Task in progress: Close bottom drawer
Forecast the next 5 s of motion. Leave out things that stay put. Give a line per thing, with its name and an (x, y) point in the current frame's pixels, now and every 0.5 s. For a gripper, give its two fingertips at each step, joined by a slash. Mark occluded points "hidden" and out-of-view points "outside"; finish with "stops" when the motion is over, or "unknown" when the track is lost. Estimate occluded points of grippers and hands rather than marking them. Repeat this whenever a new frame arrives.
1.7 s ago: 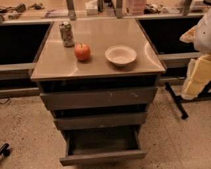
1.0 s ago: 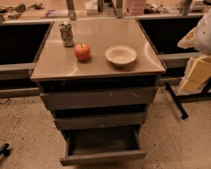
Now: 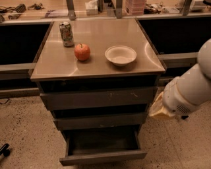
robot gripper with yellow fingers: (150, 113)/(149, 115) (148, 118)/(148, 121) (147, 123)/(147, 126) (146, 141)/(146, 144) (144, 149)/(145, 152) (142, 152)/(142, 155) (137, 155)/(137, 157) (135, 161)/(136, 163) (134, 163)/(135, 165) (130, 164)/(130, 166) (126, 165)/(126, 168)

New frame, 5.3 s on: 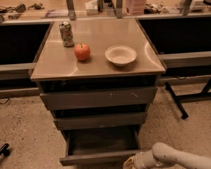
grey bottom drawer: (103, 145) (103, 145) (103, 145) (103, 145) (103, 145) (103, 144) (103, 142) (102, 139) (102, 137) (102, 135) (102, 133)
robot gripper with yellow fingers: (123, 166)/(124, 168) (119, 163)/(120, 166) (117, 161)/(117, 164) (116, 161)/(116, 163) (115, 161)/(116, 163) (115, 159)/(115, 161) (116, 154)/(116, 156) (117, 150)/(117, 151) (118, 146)/(117, 147) (117, 142)/(116, 144) (117, 139)/(116, 141)

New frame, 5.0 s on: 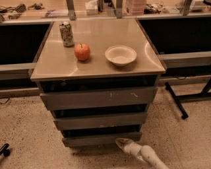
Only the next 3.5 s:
robot gripper with yellow fingers: (117, 139)/(116, 141) (116, 141)/(116, 143) (116, 143)/(115, 145) (116, 146)/(116, 148) (117, 147)/(117, 150) (118, 149)/(118, 152) (118, 150)/(118, 152) (121, 140)/(120, 163)

